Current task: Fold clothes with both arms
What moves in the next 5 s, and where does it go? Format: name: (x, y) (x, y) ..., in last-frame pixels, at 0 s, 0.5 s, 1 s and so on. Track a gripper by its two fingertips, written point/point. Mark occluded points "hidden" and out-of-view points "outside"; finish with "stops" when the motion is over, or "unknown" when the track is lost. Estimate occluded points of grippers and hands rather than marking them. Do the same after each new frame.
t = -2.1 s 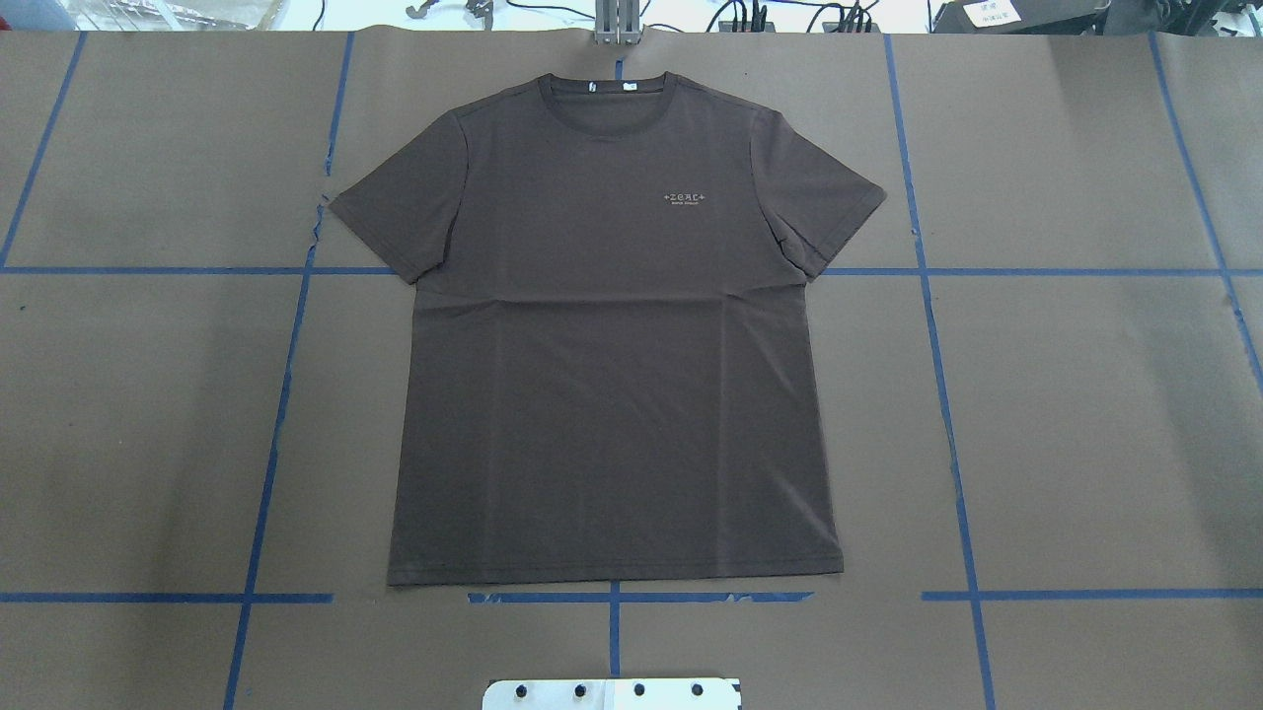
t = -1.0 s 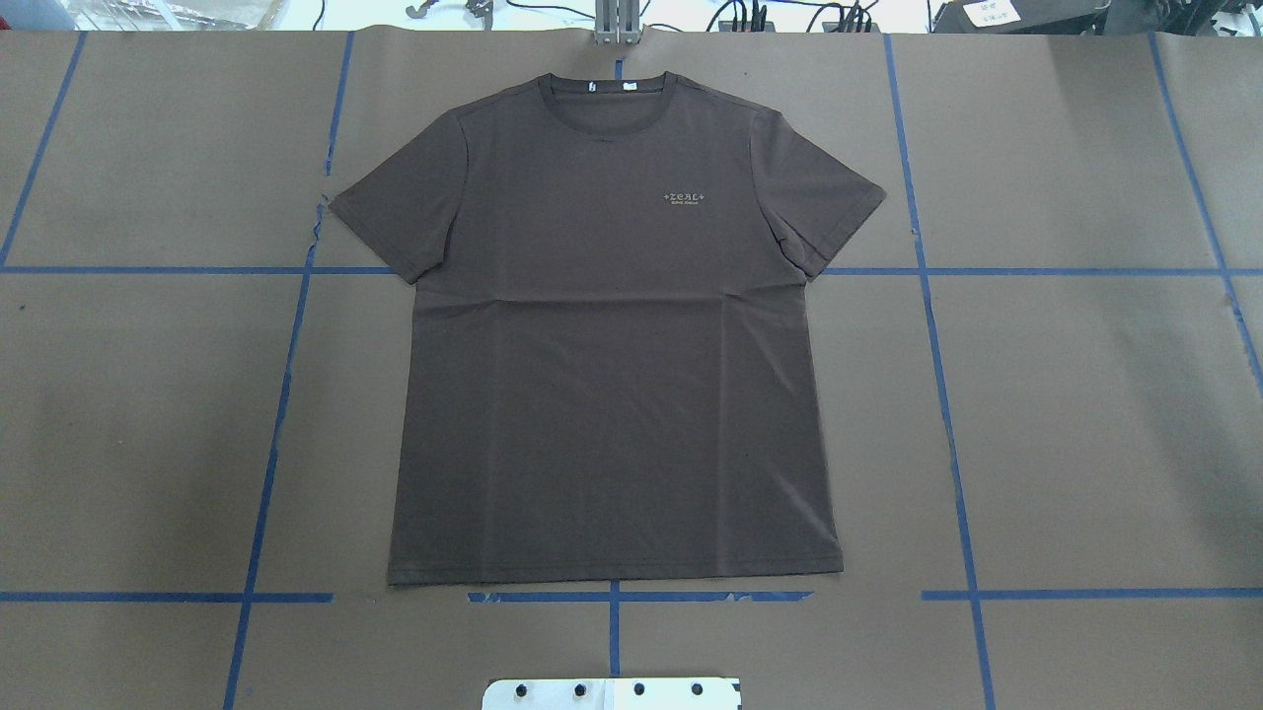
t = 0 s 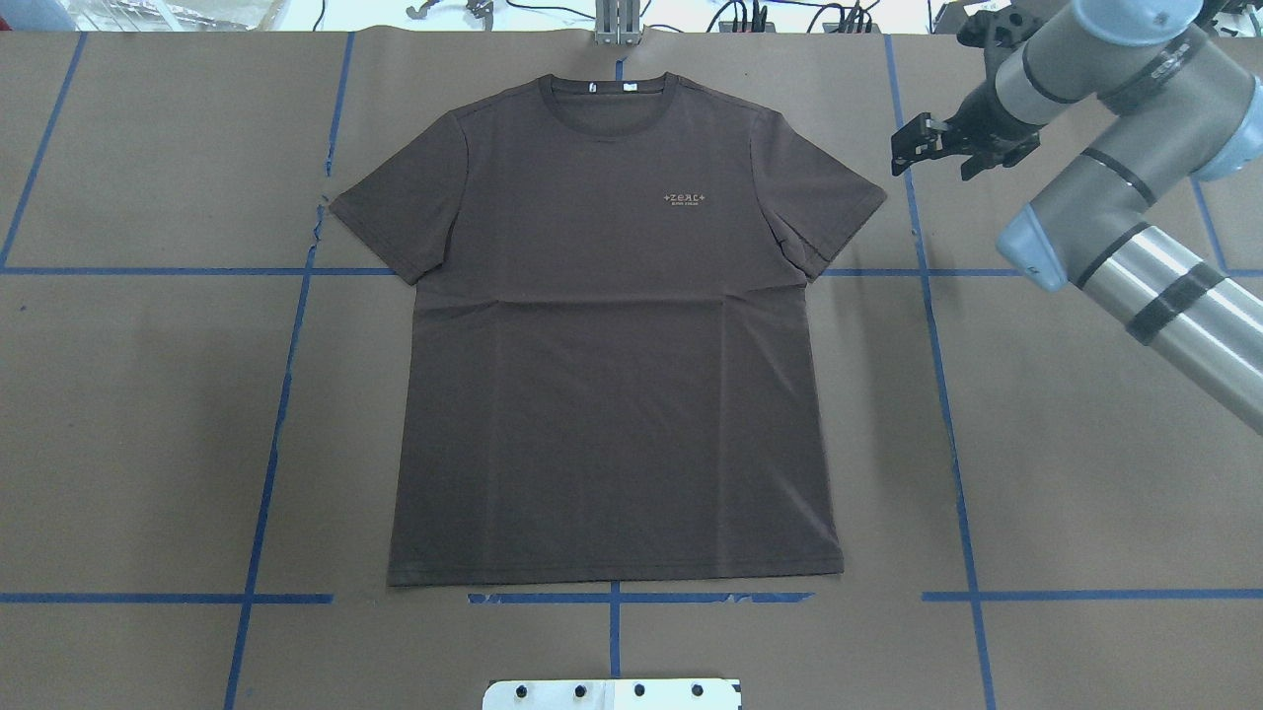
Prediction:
robot's left gripper: outside outside outside outside outside outside outside outside outside (5, 90)/(76, 111) (195, 139)/(263, 138)
robot's right gripper: (896, 172)/(960, 175) (849, 193)/(910, 197) (837, 190)/(897, 193) (838, 195)/(894, 197) (847, 200)/(884, 201) (853, 192)/(857, 192) (819, 164)/(820, 164) (705, 162)/(706, 162) (654, 185)/(666, 183) (657, 184)/(720, 179) (770, 169)/(841, 168)

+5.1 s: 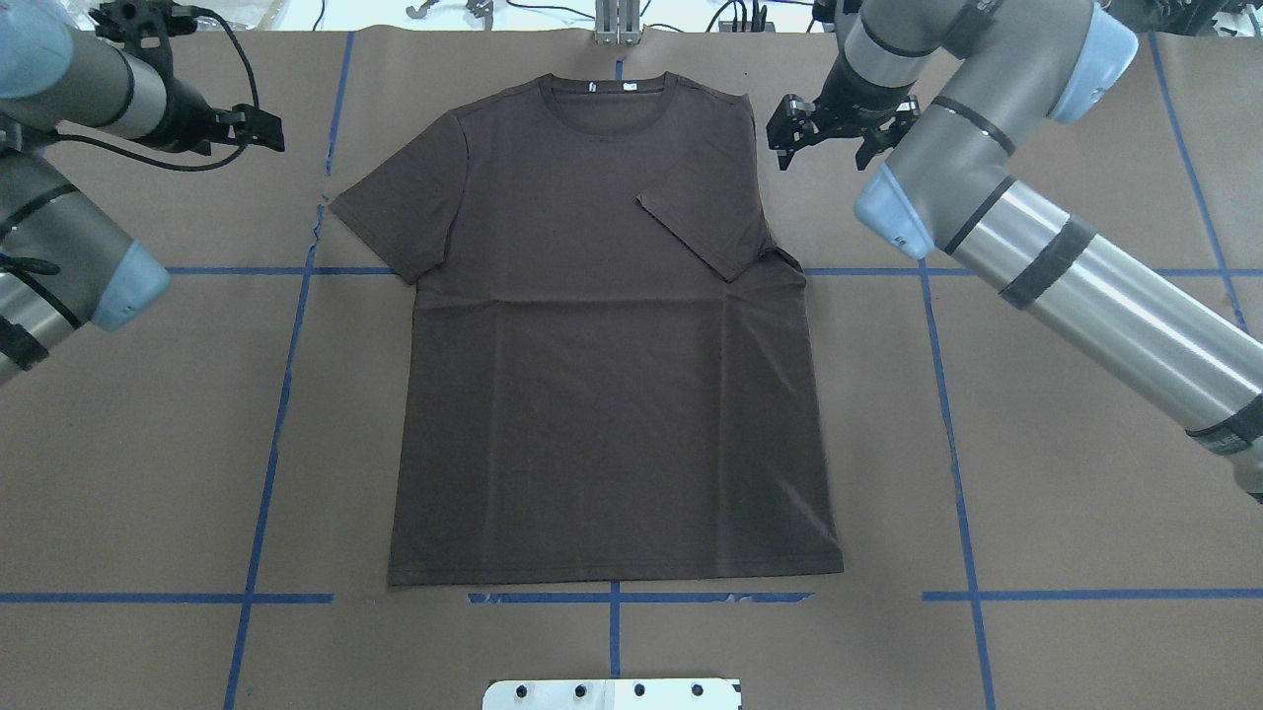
robot's left gripper: (209, 148)/(278, 145) (281, 193)/(347, 184) (312, 198)/(377, 191) (312, 203)/(374, 196) (312, 207)/(367, 201) (330, 204)/(356, 201) (361, 190)/(362, 190) (440, 145)/(441, 144) (504, 170)/(507, 169) (498, 179)/(551, 167) (439, 211)/(510, 199)
robot's right gripper: (784, 165)/(854, 165) (844, 154)/(914, 156) (850, 157)/(919, 159) (851, 160)/(920, 162) (849, 159)/(918, 162) (849, 160)/(918, 162) (851, 162)/(920, 164) (853, 166)/(922, 168) (858, 180)/(925, 180) (857, 190)/(923, 191) (864, 285)/(931, 292)

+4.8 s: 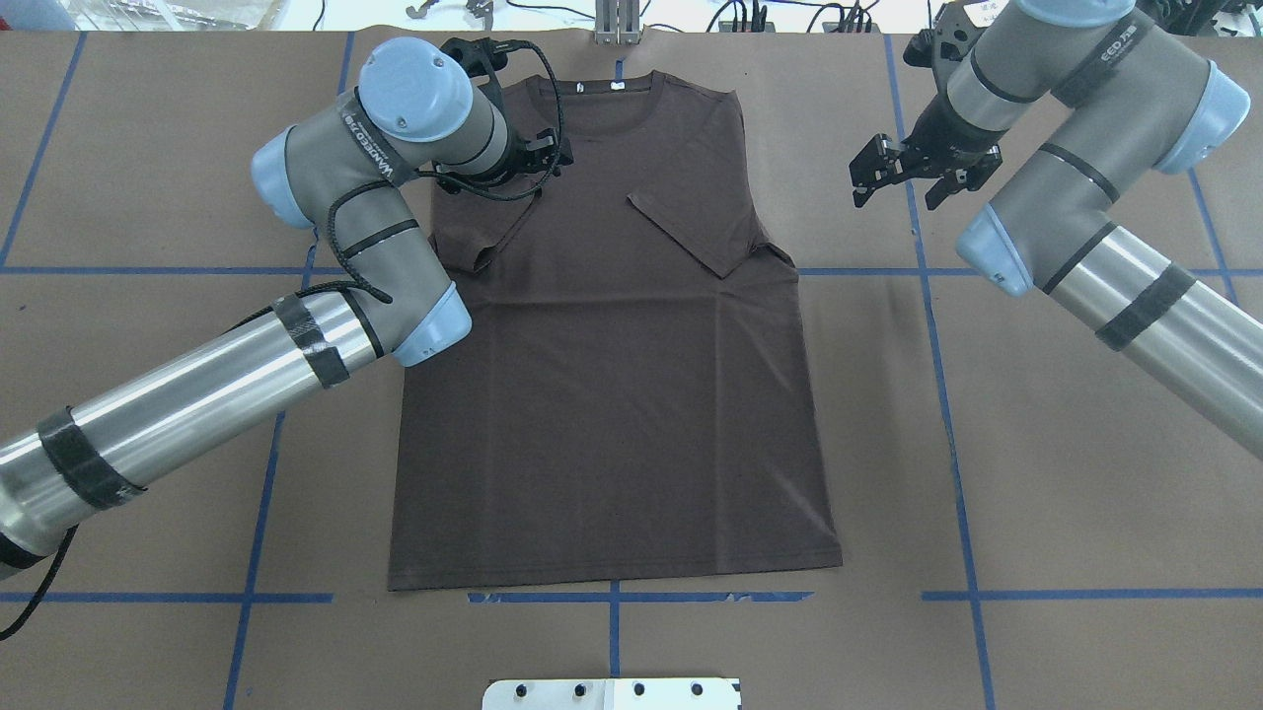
robot's left gripper: (469, 199)/(537, 184) (401, 224)/(476, 217) (394, 225)/(471, 219) (396, 223)/(474, 217) (396, 222)/(473, 216) (395, 221)/(473, 214) (395, 222)/(473, 215) (381, 246)/(458, 237) (344, 441)/(418, 417) (364, 580)/(437, 545) (368, 598)/(437, 565)
robot's right gripper: (863, 233)/(929, 237) (852, 366)/(921, 375) (817, 471)/(891, 479) (798, 528)/(872, 534) (795, 556)/(865, 559) (807, 561)/(851, 563) (823, 555)/(832, 556) (823, 544)/(825, 544) (821, 513)/(823, 514) (812, 505)/(814, 505) (813, 496)/(815, 497)

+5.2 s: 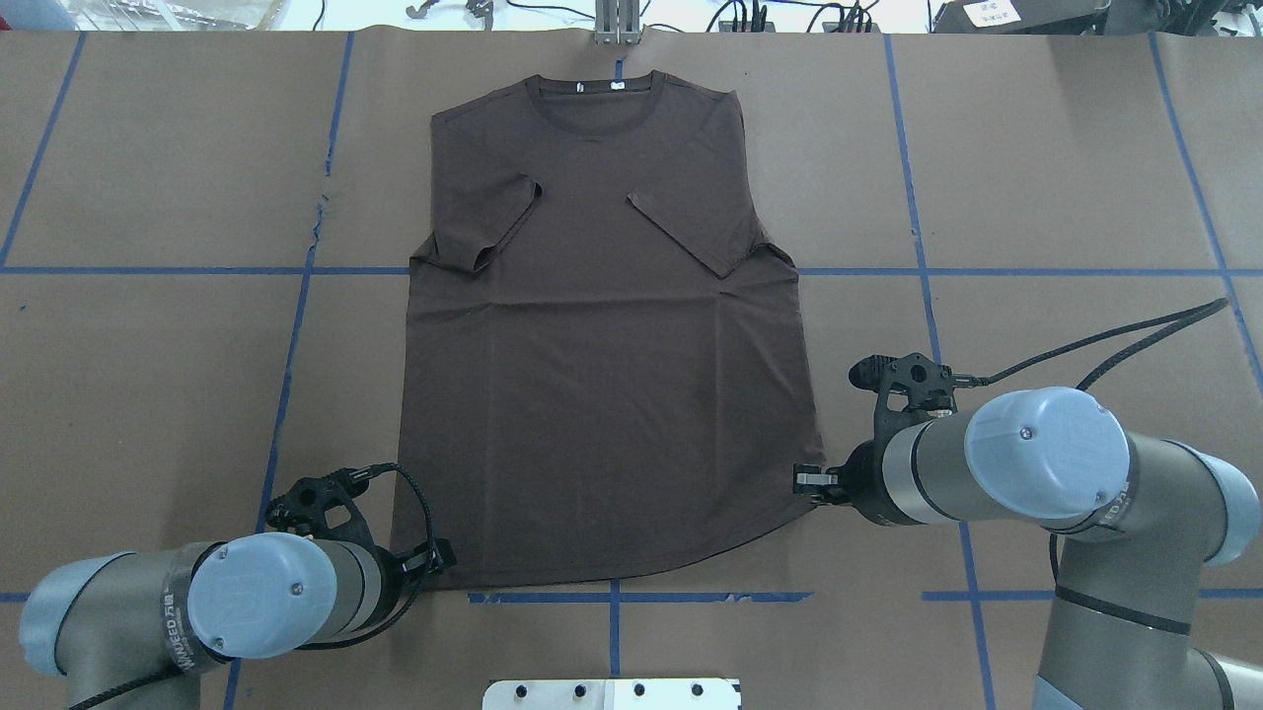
dark brown T-shirt: (602, 341) (602, 341) (602, 341) (600, 340) (600, 345) (605, 370) (621, 423) (618, 404) (613, 334) (610, 301) (611, 284)
robot's left gripper: (365, 599)/(434, 566) (365, 600)/(428, 569) (370, 600)/(427, 572) (395, 592)/(416, 581) (418, 590)/(420, 589) (417, 598)/(419, 597) (393, 631)/(396, 631) (393, 625)/(396, 624) (393, 416)/(396, 415) (383, 265)/(386, 265) (410, 203)/(412, 202)
robot's right gripper: (815, 493)/(817, 493) (816, 491)/(818, 491) (817, 491)/(818, 491) (818, 489)/(820, 489) (820, 488)/(822, 488) (854, 512)/(856, 512) (884, 608)/(886, 608) (889, 559)/(892, 559) (859, 367)/(861, 367) (824, 233)/(826, 234) (784, 162)/(786, 163)

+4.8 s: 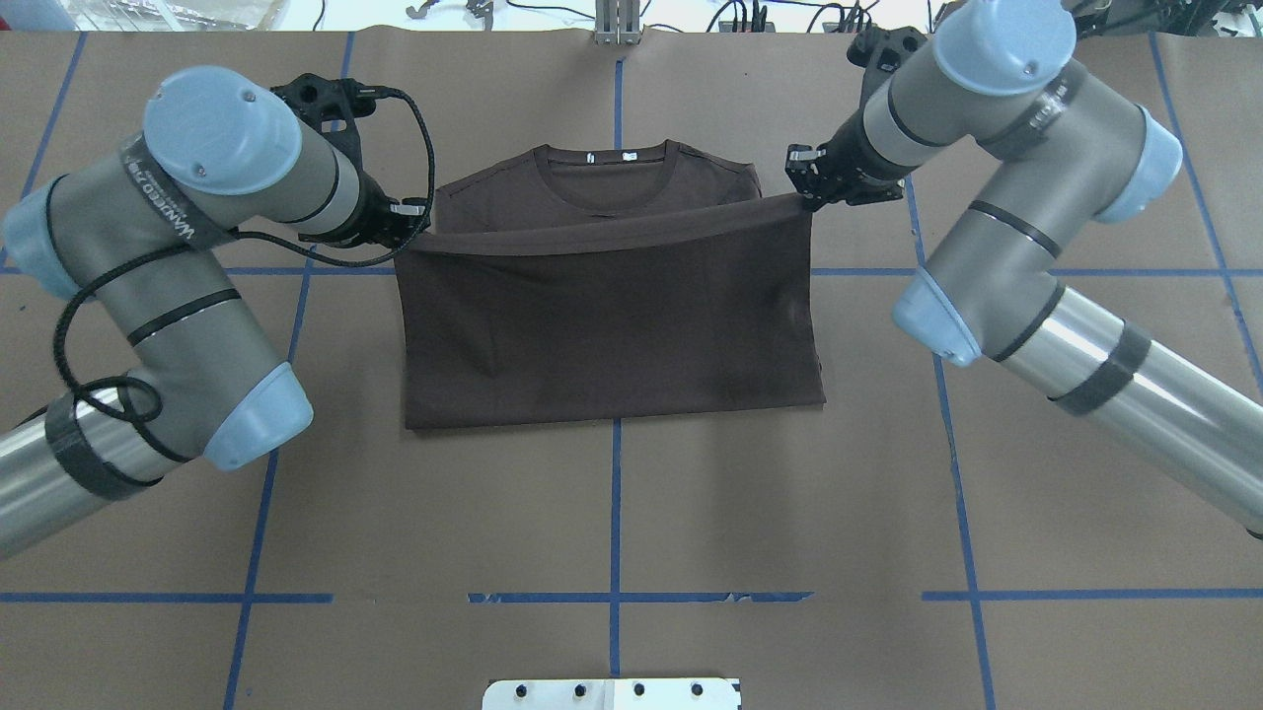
dark brown T-shirt: (610, 292) (612, 274) (612, 266) (612, 266) (612, 267) (611, 269) (610, 270) (610, 270) (610, 270) (610, 270) (618, 281)
robot's left gripper: (399, 227)/(401, 227) (413, 182)/(415, 182) (407, 177)/(409, 177) (414, 171)/(416, 171) (417, 167)/(422, 166) (388, 157)/(454, 146) (390, 153)/(461, 141) (391, 153)/(462, 141) (392, 152)/(463, 141) (394, 148)/(466, 137) (400, 146)/(472, 135)
robot's right gripper: (798, 188)/(800, 188) (781, 145)/(783, 145) (793, 132)/(795, 132) (782, 125)/(784, 126) (768, 130)/(774, 131) (750, 168)/(807, 183) (762, 286)/(828, 299) (768, 325)/(834, 336) (771, 344)/(836, 353) (786, 361)/(814, 365) (809, 378)/(811, 378)

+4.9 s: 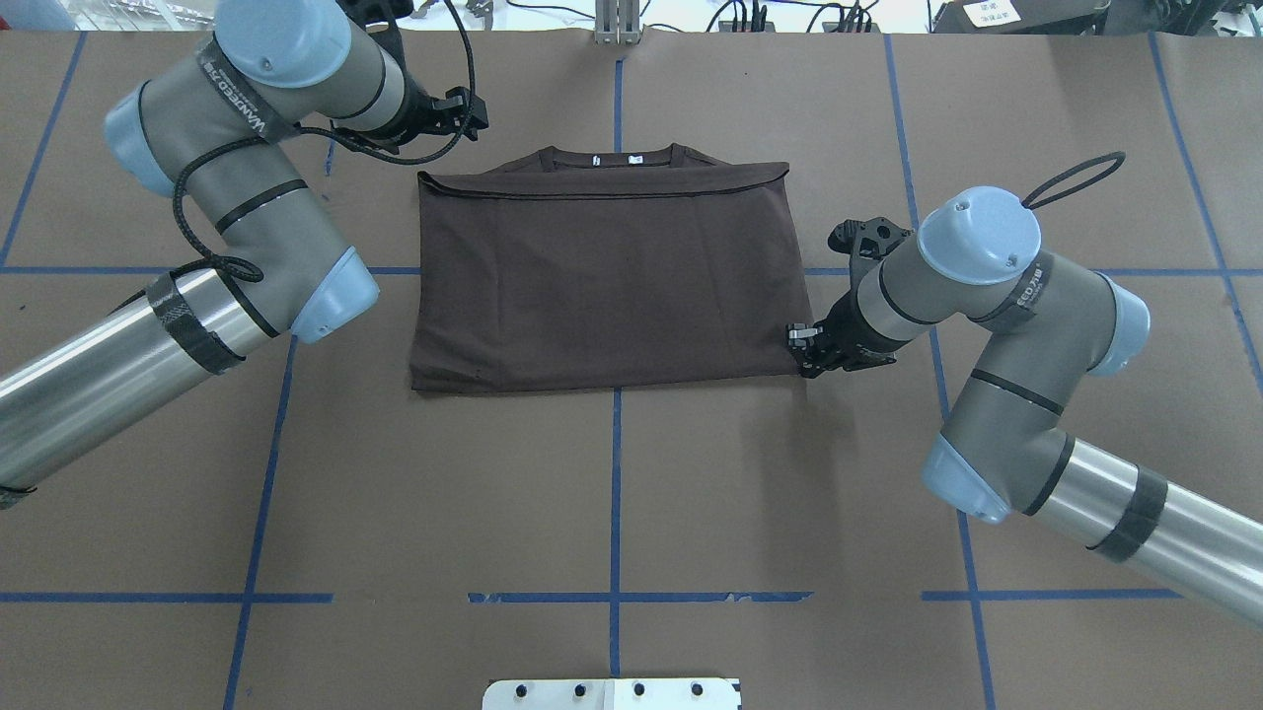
dark brown T-shirt: (612, 274) (652, 317) (730, 457) (746, 485) (746, 485) (746, 485) (746, 485) (745, 485) (721, 466) (664, 404) (623, 353)
robot's left gripper: (399, 146)/(471, 135) (402, 145)/(475, 133) (406, 150)/(478, 138) (424, 255)/(495, 239) (479, 428)/(542, 394) (494, 471)/(544, 439) (499, 468)/(527, 451) (513, 461)/(513, 461) (489, 415)/(489, 414) (477, 266)/(478, 265) (514, 160)/(514, 160)
robot's right gripper: (805, 373)/(807, 373) (851, 510)/(853, 510) outside (813, 636)/(883, 642) (817, 446)/(892, 470) (815, 414)/(889, 440) stops

